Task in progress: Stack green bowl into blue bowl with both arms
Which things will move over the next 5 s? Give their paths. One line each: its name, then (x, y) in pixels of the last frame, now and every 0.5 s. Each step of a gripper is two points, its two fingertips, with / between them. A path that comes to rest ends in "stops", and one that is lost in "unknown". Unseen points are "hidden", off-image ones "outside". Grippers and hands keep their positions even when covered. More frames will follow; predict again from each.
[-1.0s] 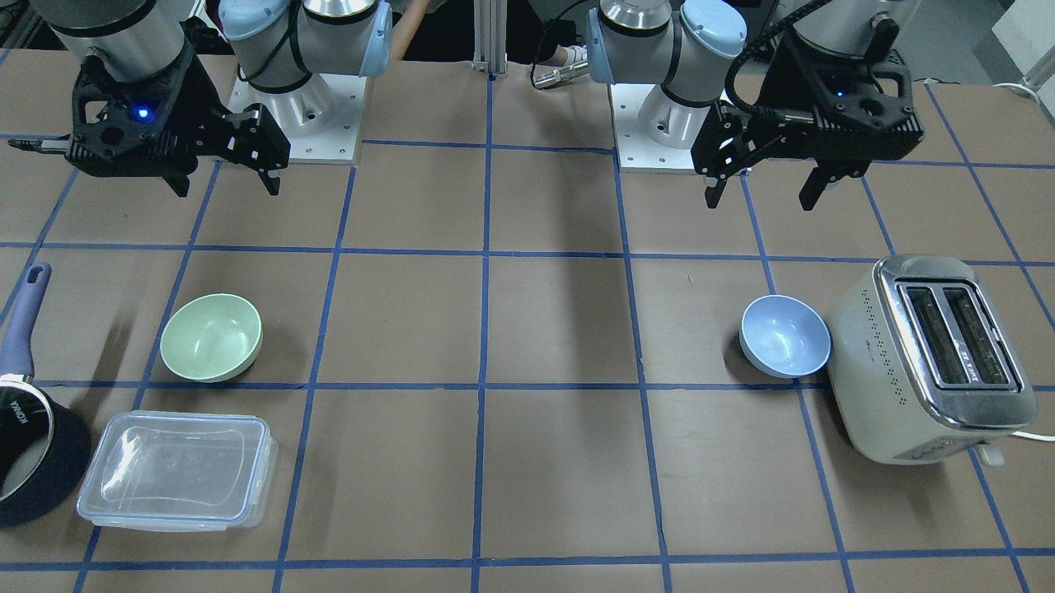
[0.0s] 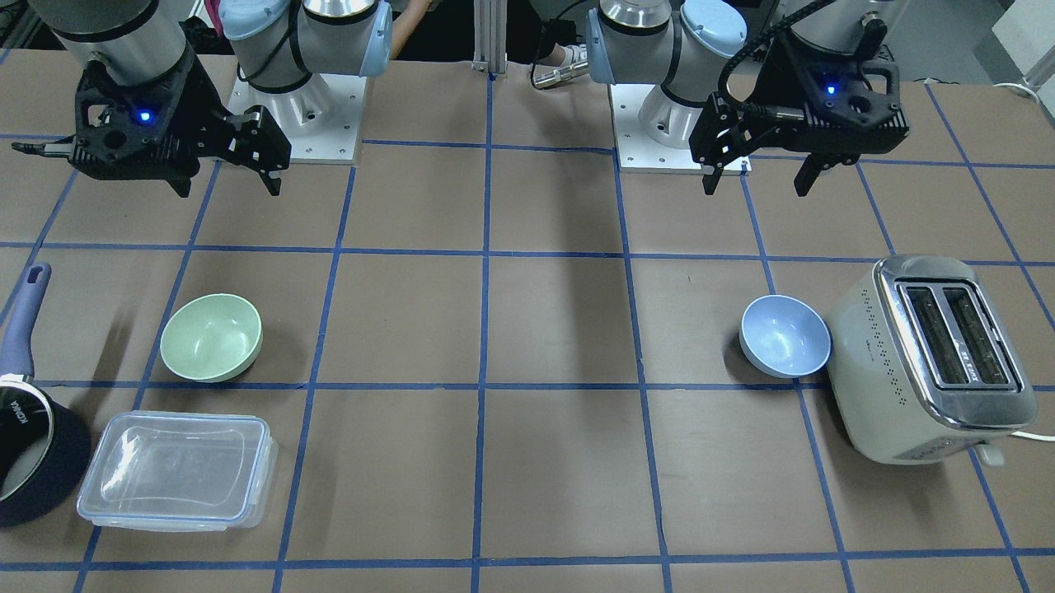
green bowl: (211, 338) (211, 338) (211, 338) (211, 338) (211, 338) (211, 338) (211, 338) (211, 339) (198, 338) (229, 334) (334, 328)
blue bowl: (785, 336) (785, 336) (785, 336) (784, 336) (782, 337) (767, 338) (669, 343) (570, 347) (504, 363) (483, 377) (486, 377)
robot's left gripper: (792, 193)/(710, 192) (783, 221)/(715, 225) (768, 277)/(712, 282) (760, 305)/(709, 305) (739, 320)/(713, 319) (733, 335)/(730, 335) (669, 334)/(666, 334) (510, 327)/(507, 327) (462, 356)/(460, 356) (469, 347)/(431, 345) (644, 332)/(571, 325)
robot's right gripper: (275, 191)/(193, 192) (275, 191)/(193, 192) (270, 198)/(188, 198) (184, 267)/(106, 262) (164, 332)/(98, 326) (188, 350)/(128, 345) (204, 343)/(153, 340) (187, 340)/(178, 340) (165, 338)/(160, 337) (155, 338)/(150, 337) (251, 338)/(247, 338)

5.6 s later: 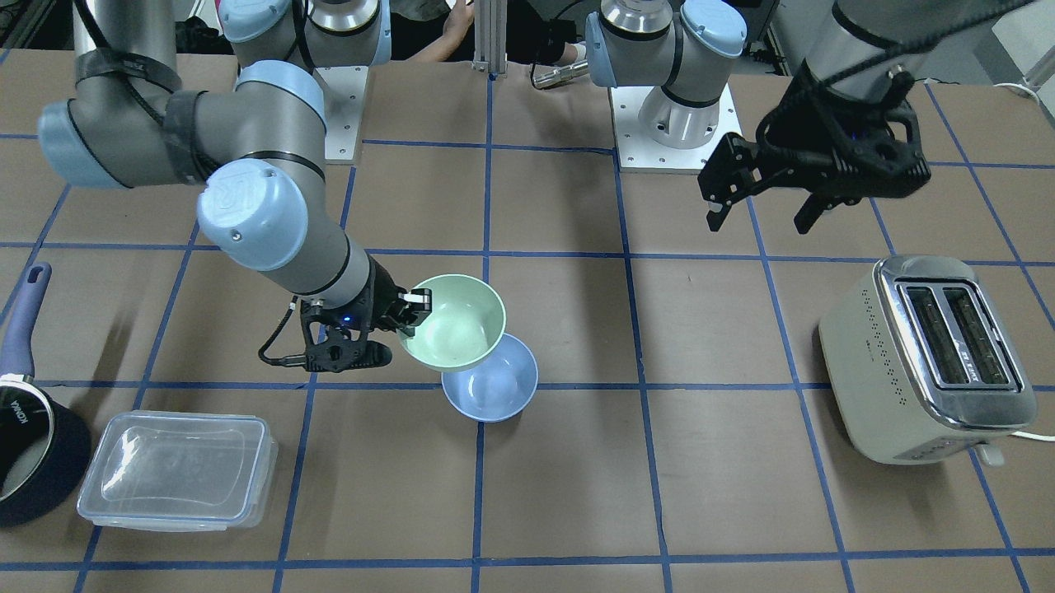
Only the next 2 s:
green bowl: (453, 321) (468, 343) (484, 364) stops
robot's left gripper: (789, 232)/(710, 230) (761, 217)/(682, 216) (797, 216)/(715, 211) stops
robot's right gripper: (408, 328)/(404, 329) (444, 343)/(440, 343) (452, 349)/(447, 350) (458, 355)/(414, 359) (358, 315)/(286, 313)

